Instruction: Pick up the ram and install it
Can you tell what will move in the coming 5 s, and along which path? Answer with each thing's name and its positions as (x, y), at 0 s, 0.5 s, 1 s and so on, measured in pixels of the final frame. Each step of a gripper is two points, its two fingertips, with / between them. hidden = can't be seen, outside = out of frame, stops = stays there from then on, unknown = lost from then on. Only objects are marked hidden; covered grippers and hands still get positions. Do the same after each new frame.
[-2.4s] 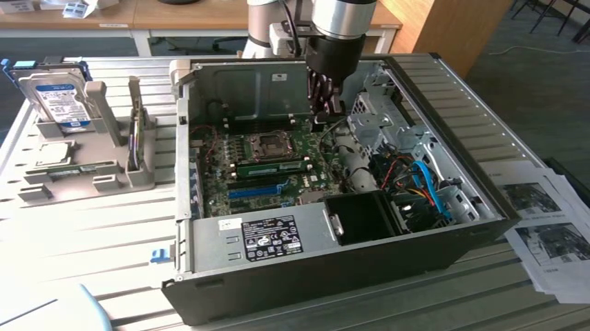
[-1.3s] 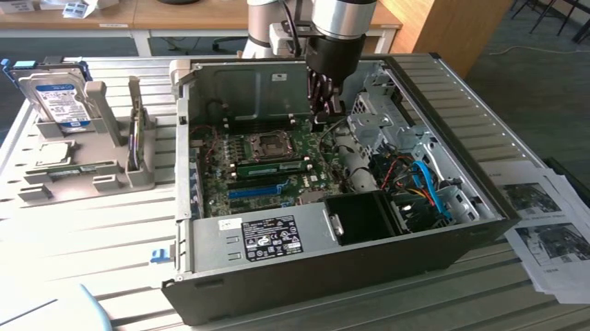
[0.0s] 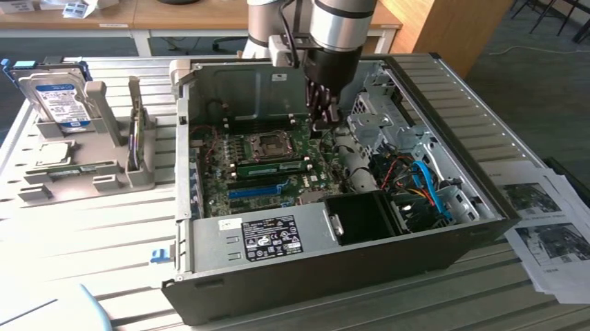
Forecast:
gripper: (339, 165)/(339, 165) (338, 168)/(338, 168) (337, 171)/(337, 171) (336, 174)/(336, 174) (335, 177)/(335, 177) (335, 180)/(335, 180) stops

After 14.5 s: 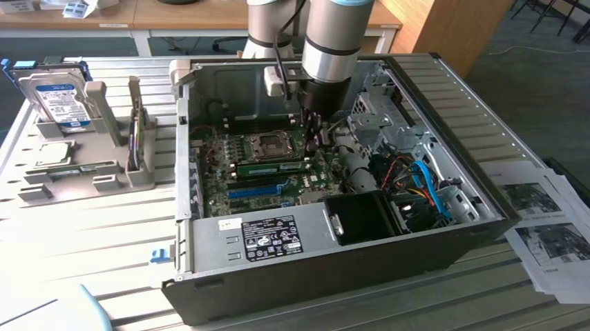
gripper: (332, 182)/(332, 182) (332, 181)/(332, 181) (331, 181)/(331, 181) (322, 181)/(322, 181) (313, 181)/(313, 181) (305, 181)/(305, 181) (297, 180)/(297, 180) (289, 180)/(289, 180) (282, 180)/(282, 180) (275, 180)/(275, 180) (271, 180)/(271, 180)

